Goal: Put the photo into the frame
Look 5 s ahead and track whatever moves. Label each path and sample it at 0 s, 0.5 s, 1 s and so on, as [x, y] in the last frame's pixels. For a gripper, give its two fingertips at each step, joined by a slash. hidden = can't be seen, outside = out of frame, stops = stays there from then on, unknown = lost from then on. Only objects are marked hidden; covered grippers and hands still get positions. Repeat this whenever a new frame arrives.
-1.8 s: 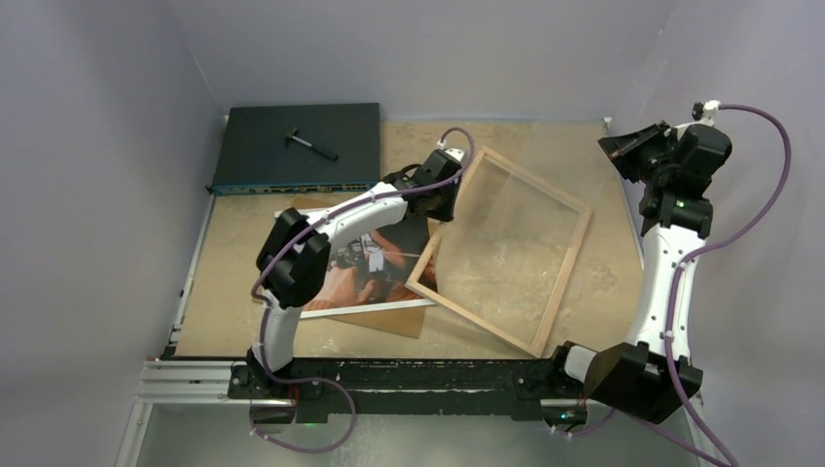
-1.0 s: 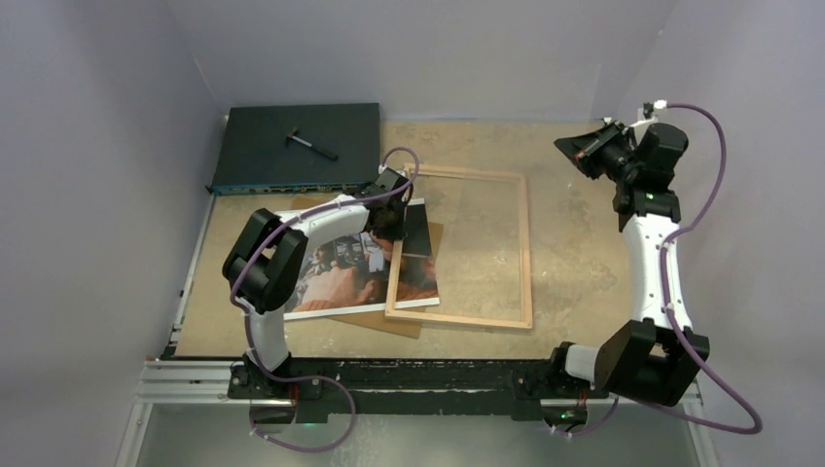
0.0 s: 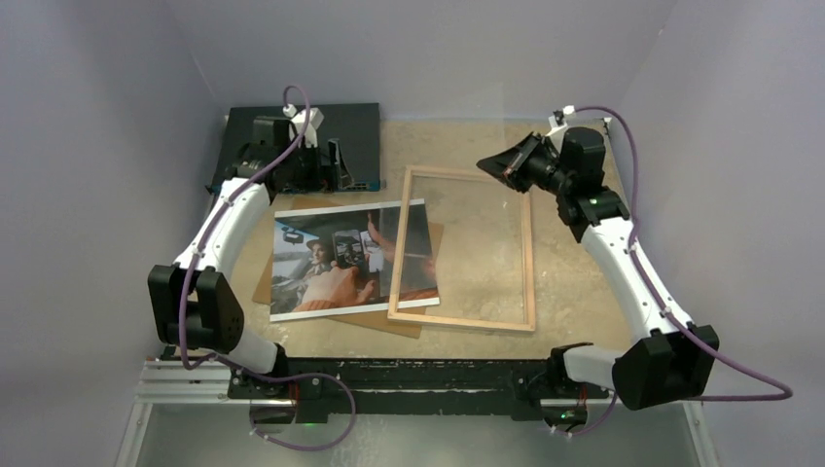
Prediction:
clear plastic pane: [456, 204] [458, 218] [461, 233] [463, 240] [464, 243] [465, 246] [466, 245] [464, 241] [459, 234] stops
robot's left gripper: [323, 181]/[354, 181] [330, 206]/[355, 209] [357, 222]/[378, 230] [375, 236]/[388, 242] [380, 236]/[389, 240] [387, 239]/[394, 243] [391, 242]/[396, 245] [392, 244]/[396, 246] stops
robot's right gripper: [482, 162]/[482, 162] [475, 212]/[475, 212] [495, 202]/[495, 202] [498, 211]/[498, 211] [506, 214]/[506, 214] [507, 216]/[507, 216] [504, 218]/[504, 218] [498, 209]/[498, 209] [489, 198]/[489, 198] stops

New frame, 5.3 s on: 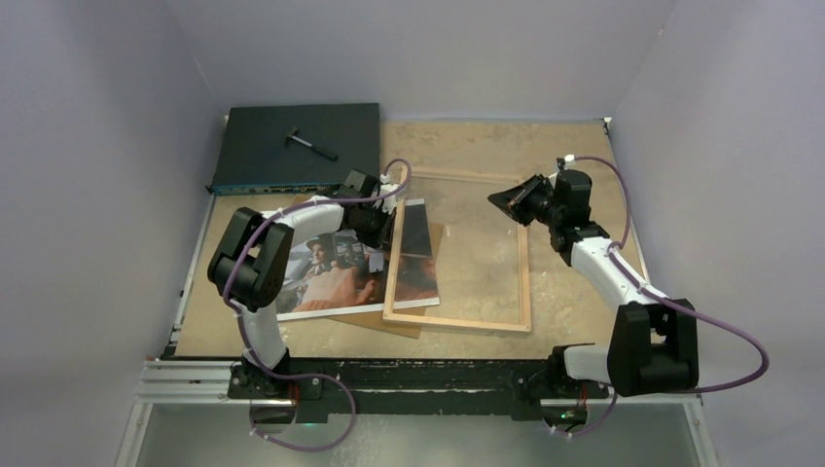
clear plastic pane: [458, 233] [458, 236] [458, 244] [458, 252] [458, 252] [457, 252] [456, 249] [453, 244] [451, 240] [446, 237] [444, 235]
robot's right gripper: [489, 197]/[489, 197] [491, 202]/[491, 202] [495, 210]/[495, 210] [499, 222]/[499, 222] [500, 223]/[500, 223] [498, 223]/[498, 223] [494, 221]/[494, 221] [487, 212]/[487, 212] [482, 211]/[482, 211] [472, 205]/[472, 205] [467, 203]/[467, 203]

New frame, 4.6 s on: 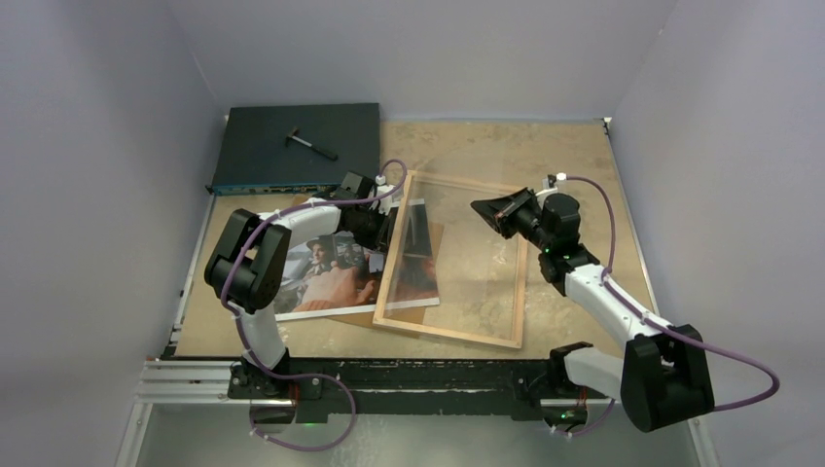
clear plastic pane: [445, 236] [444, 236] [447, 242] [453, 250] [457, 253] stops
robot's right gripper: [471, 205]/[471, 205] [468, 204]/[468, 204] [472, 212]/[475, 216] [470, 212]/[488, 228] [472, 216]/[501, 232] [473, 224]/[504, 238] [476, 226]/[509, 238] [479, 224]/[512, 235] [482, 228]/[515, 238] [486, 228]/[520, 238] [489, 228]/[523, 237]

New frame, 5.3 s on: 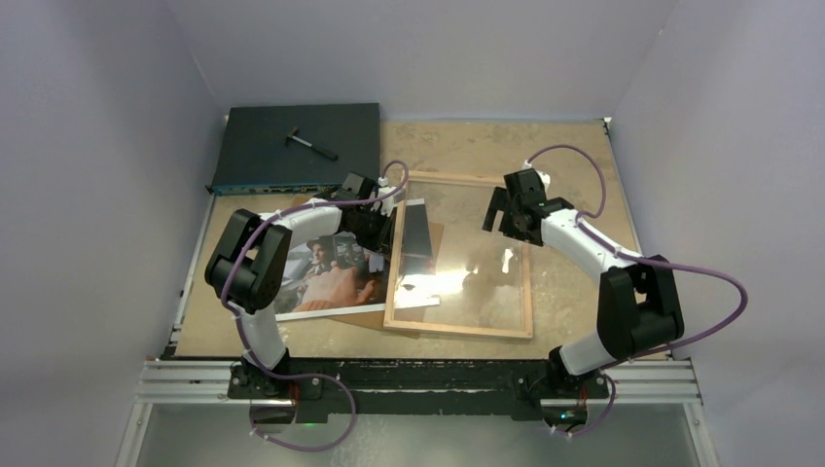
wooden picture frame: [462, 253] [462, 253] [462, 253] [462, 253] [462, 253] [462, 253] [462, 253] [462, 253] [470, 252] [484, 250] [504, 250]
clear plastic pane: [462, 253] [462, 253] [462, 253] [462, 253] [462, 253] [462, 253] [462, 253] [462, 253] [470, 252] [484, 250] [504, 250]
robot's left gripper: [391, 253]/[392, 254] [391, 253]/[392, 254] [391, 253]/[392, 254] [391, 254]/[392, 254] [391, 254]/[391, 254] [390, 252]/[390, 252] [367, 232]/[368, 232] [332, 254]/[333, 254] [325, 258]/[326, 258] [321, 253]/[322, 254] [320, 252]/[321, 253]
robot's right gripper: [491, 227]/[525, 237] [504, 219]/[537, 232] [506, 223]/[527, 233] [504, 226]/[523, 234] [500, 226]/[519, 235] [492, 215]/[513, 223] [390, 265]/[412, 261] [361, 289]/[378, 283] [379, 270]/[396, 268] [387, 240]/[403, 240] [416, 236]/[432, 236]

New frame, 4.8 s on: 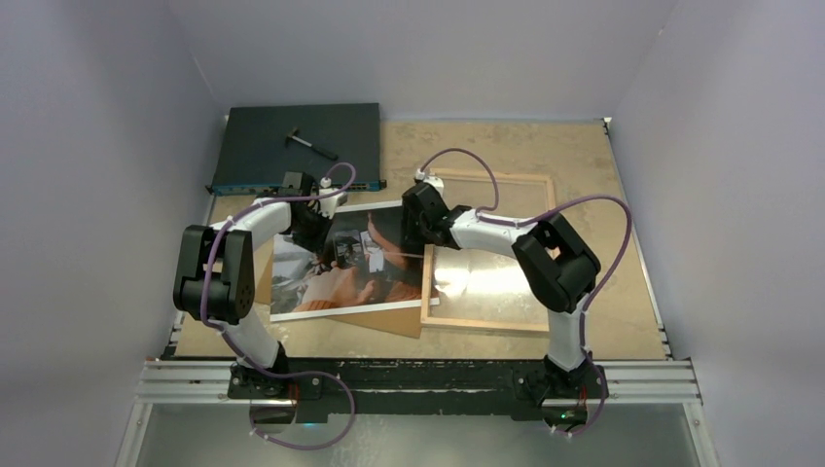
wooden picture frame: [494, 249] [509, 251] stops
clear plastic pane: [494, 249] [509, 251] stops
robot's left gripper: [320, 252]/[321, 253] [320, 252]/[321, 252] [315, 239]/[316, 239] [228, 245]/[231, 246] [245, 265]/[247, 266] [255, 260]/[256, 261] [257, 260]/[258, 260] stops
robot's right gripper: [404, 234]/[420, 235] [424, 238]/[440, 239] [423, 252]/[440, 252] [424, 268]/[442, 269] [422, 278]/[441, 279] [416, 283]/[434, 286] [405, 273]/[420, 277] [407, 286]/[419, 291] [406, 285]/[413, 292] [403, 289]/[414, 300] [413, 296]/[424, 306]

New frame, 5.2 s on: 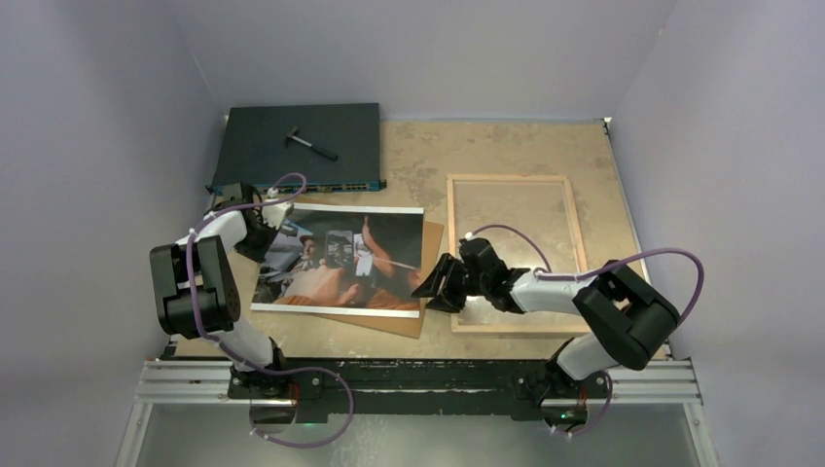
photo print with white back: [342, 259] [349, 260] [352, 260] [354, 261] [353, 255] [352, 249] [427, 172] [530, 168] [491, 249] [482, 273] [482, 273]
robot's left gripper: [262, 260]/[263, 261] [271, 259]/[272, 260] [274, 260]/[275, 261] [274, 261]/[275, 261] [275, 263]/[276, 264] [277, 263]/[279, 264] [255, 222]/[274, 230] [260, 226]/[278, 233] [261, 228]/[279, 234] [286, 229]/[304, 239] [361, 203]/[377, 220]
robot's right gripper: [413, 294]/[425, 304] [414, 296]/[428, 305] [416, 295]/[429, 304] [411, 299]/[422, 308] [411, 298]/[420, 306] [408, 263]/[408, 263] [469, 162]/[469, 162] [544, 141]/[544, 141] [433, 247]/[433, 247] [405, 299]/[431, 277] [423, 301]/[457, 301]

